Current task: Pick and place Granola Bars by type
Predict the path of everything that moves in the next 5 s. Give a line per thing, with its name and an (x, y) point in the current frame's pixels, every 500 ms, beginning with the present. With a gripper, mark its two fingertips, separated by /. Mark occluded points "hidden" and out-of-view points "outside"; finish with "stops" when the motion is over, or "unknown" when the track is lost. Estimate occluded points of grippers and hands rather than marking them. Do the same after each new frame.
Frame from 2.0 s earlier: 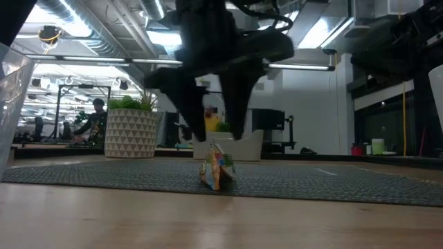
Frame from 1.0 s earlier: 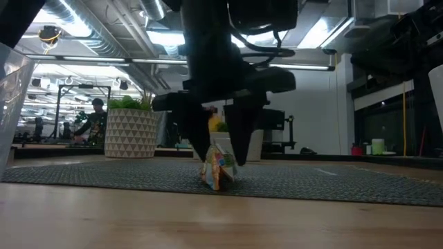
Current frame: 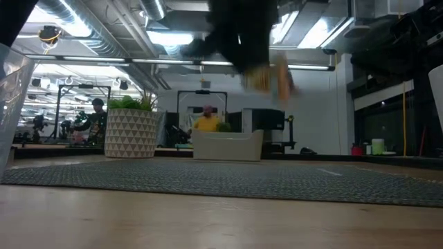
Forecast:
clear plastic bin: (11, 102) (11, 102) (11, 102) (11, 102) (11, 102) (11, 101) (9, 92) (6, 84) stops
robot's left gripper: (258, 92)/(262, 90) (179, 12)/(181, 10) outside outside outside outside outside outside outside outside outside

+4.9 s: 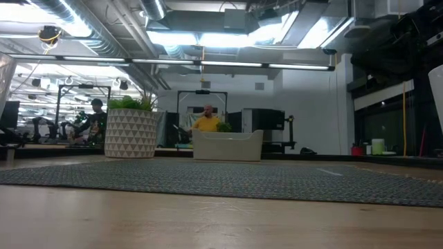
robot's left gripper: outside outside outside outside outside outside outside outside (62, 17)/outside (59, 19)/(22, 2) (67, 19)/(34, 3)

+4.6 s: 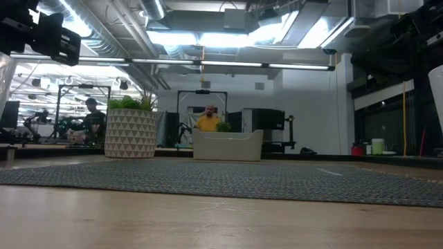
robot's left gripper: (59, 19)/(22, 2) (83, 24)/(57, 11) (123, 55)/(117, 49) (125, 60)/(121, 54) (125, 66)/(120, 64) (124, 62)/(118, 60) (122, 61)/(115, 60) stops

